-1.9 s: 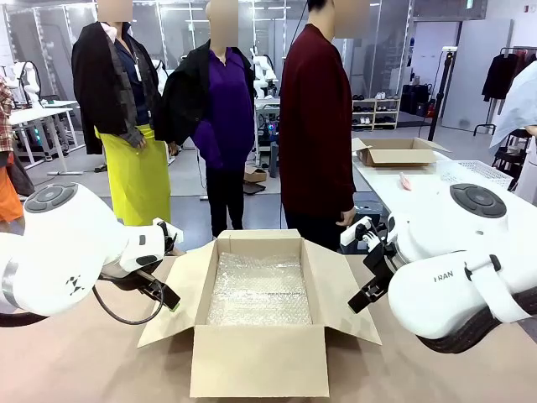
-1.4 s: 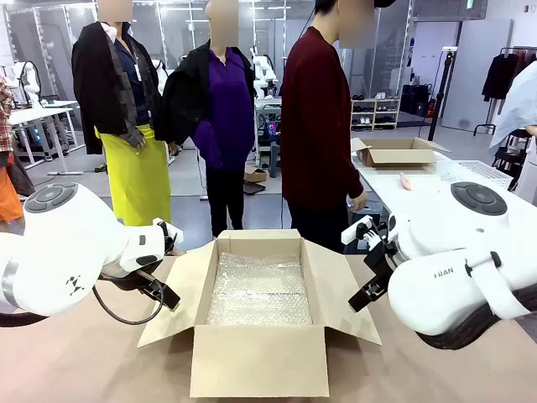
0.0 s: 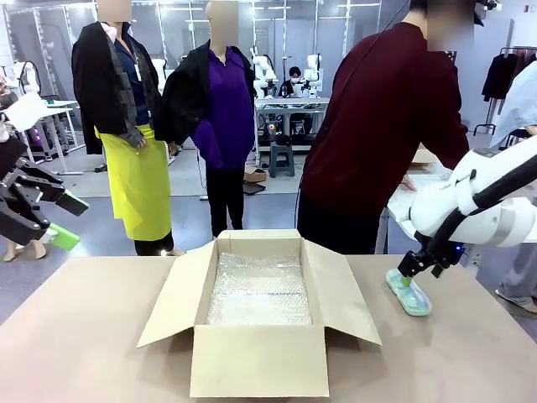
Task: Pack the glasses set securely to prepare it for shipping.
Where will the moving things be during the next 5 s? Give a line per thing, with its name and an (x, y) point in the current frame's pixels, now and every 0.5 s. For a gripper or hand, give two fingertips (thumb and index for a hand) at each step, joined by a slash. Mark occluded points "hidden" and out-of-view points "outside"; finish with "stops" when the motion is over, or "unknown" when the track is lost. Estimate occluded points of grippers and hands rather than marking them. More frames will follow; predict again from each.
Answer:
green glasses case: (409, 292) (409, 292) (409, 292) (409, 290) (409, 278) (409, 267) (390, 257) (342, 250) (294, 243) (268, 260) (252, 278)
pink glasses case: (405, 181) (400, 169) (383, 155) (378, 148) hidden hidden hidden hidden hidden hidden hidden
hand on the right: outside (464, 148)/(466, 155) (407, 145)/(406, 153) (401, 136)/(400, 144) (396, 146)/(394, 154) (391, 156)/(387, 164) (388, 162)/(383, 169) (387, 161)/(383, 168) (387, 160)/(382, 167) outside outside
hand on the left: (404, 184)/(415, 190) (396, 169)/(406, 176) (378, 156)/(387, 159) (378, 149)/(384, 152) outside outside outside outside outside outside outside
robot's right gripper: (435, 277)/(405, 284) (427, 280)/(398, 286) (425, 282)/(396, 288) (418, 291)/(389, 295) (405, 297)/(402, 297) (417, 289)/(397, 292) (411, 247)/(391, 254) (373, 233)/(357, 244) (298, 235)/(293, 249) (250, 261)/(248, 274) (254, 278)/(251, 291)

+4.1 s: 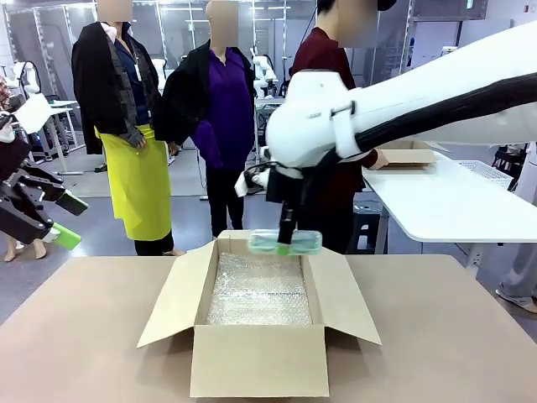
green glasses case: (284, 242) (263, 265) (253, 277) (257, 273) (259, 274) (259, 278) (259, 283) stops
hand on the right: (387, 160)/(382, 167) outside outside outside outside outside outside outside outside (388, 169)/(383, 178) (392, 172)/(389, 182)
robot's right gripper: (286, 240)/(282, 253) (247, 266)/(245, 280) (255, 277)/(253, 289) (260, 273)/(259, 284) (260, 267)/(257, 281) (260, 266)/(257, 280) (261, 267)/(257, 281) (261, 267)/(258, 281) (281, 237)/(275, 250) (325, 231)/(311, 240) (397, 226)/(375, 231)

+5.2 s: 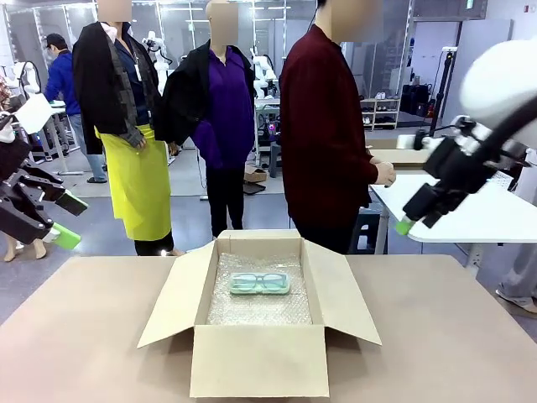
pink glasses case: hidden (405, 191) (413, 244) (413, 284) (412, 289) stops
hand on the right: (394, 174)/(390, 184) (403, 191)/(407, 198) (400, 238)/(407, 249) (395, 271)/(403, 287) (392, 261)/(403, 274) (369, 242)/(372, 252) (346, 222)/(342, 231) (352, 211)/(344, 220) (375, 196)/(369, 206) (402, 195)/(411, 202) (400, 199)/(409, 206)
hand on the left: (375, 160)/(381, 163) outside outside outside outside outside outside outside (368, 151)/(374, 150) (380, 155)/(388, 154) (383, 179)/(393, 185)
robot's right gripper: (425, 227)/(400, 232) (477, 232)/(443, 236) (487, 233)/(449, 237) (485, 233)/(448, 236) (485, 233)/(449, 236) (485, 233)/(449, 236) (461, 228)/(436, 242) (426, 224)/(433, 250) (419, 241)/(426, 263) (416, 257)/(423, 280) (412, 265)/(420, 287)

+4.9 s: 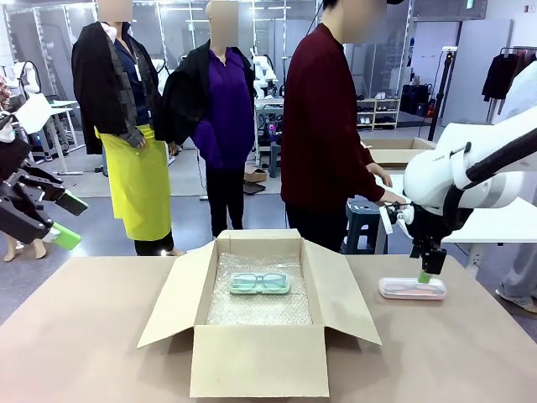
pink glasses case: (412, 289) (412, 289) (412, 289) (412, 289) (412, 289) (412, 289) (412, 289) (412, 289) (412, 289) (416, 261) (415, 243)
shallow brown cardboard box: (399, 152) (399, 152) (399, 152) (399, 152) (399, 152) (399, 152) (399, 152) (399, 152) (398, 153) (388, 152) (382, 147)
clear bubble wrap sheet: (416, 185) (416, 185) (415, 185) (415, 185) (413, 186) (412, 187) (410, 186) (406, 181) (400, 161) (401, 149) (403, 135)
hand on the right: (400, 199)/(409, 206) outside outside outside outside outside outside (409, 168)/(414, 173) (405, 133)/(404, 140) (405, 119)/(401, 127) (409, 105)/(404, 113)
hand on the left: (382, 180)/(391, 186) (390, 177)/(401, 181) (399, 174)/(411, 175) (408, 170)/(421, 170) outside outside outside (395, 156)/(402, 154) outside outside outside
robot's right gripper: (415, 259)/(422, 282) (408, 277)/(418, 300) (407, 280)/(418, 303) (406, 284)/(416, 306) (408, 293)/(411, 299) (406, 287)/(413, 302) (406, 287)/(413, 302) (406, 287)/(413, 302) (406, 287)/(413, 302) (409, 268)/(416, 283) (408, 242)/(413, 258)

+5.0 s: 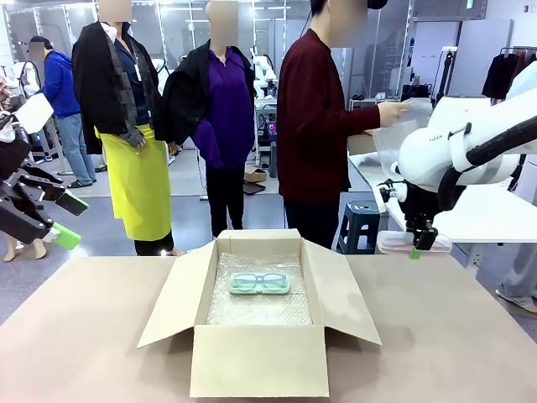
pink glasses case: (415, 243) (376, 232) (314, 242) (290, 265) (267, 288) (265, 307) stops
shallow brown cardboard box: (382, 147) (399, 155) (415, 176) (413, 176) (411, 176) hidden hidden hidden hidden hidden hidden
clear bubble wrap sheet: (403, 135) (404, 91) (403, 83) hidden hidden hidden hidden hidden hidden hidden hidden
hand on the right: (409, 105)/(404, 113) (396, 71)/(394, 81) (400, 70)/(398, 79) outside outside outside outside outside outside outside outside
robot's right gripper: (408, 242)/(413, 258) (373, 231)/(376, 246) (308, 242)/(310, 257) (272, 267)/(271, 283) (267, 286)/(265, 301) (266, 303)/(263, 320) (265, 297)/(262, 319) (266, 295)/(263, 317) (266, 296)/(263, 318) (266, 296)/(263, 318) (266, 290)/(264, 312)

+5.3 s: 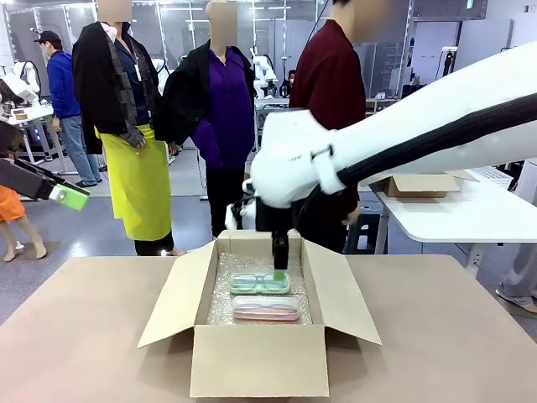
hand on the right: (356, 219)/(344, 223) (353, 219)/(341, 224) (350, 220)/(338, 224) (344, 217)/(332, 222) stops
robot's left gripper: (85, 209)/(89, 200) (100, 217)/(92, 228) (125, 238)/(106, 250) (129, 249)/(107, 259) (129, 250)/(107, 260) (139, 263)/(116, 280) (154, 279)/(135, 302) (168, 286)/(150, 313) (174, 293)/(163, 313) (165, 288)/(161, 301) (157, 286)/(157, 287)
robot's right gripper: (274, 261)/(275, 283) (331, 231)/(336, 256) (408, 239)/(410, 267) (445, 258)/(441, 281) (449, 261)/(442, 283) stops

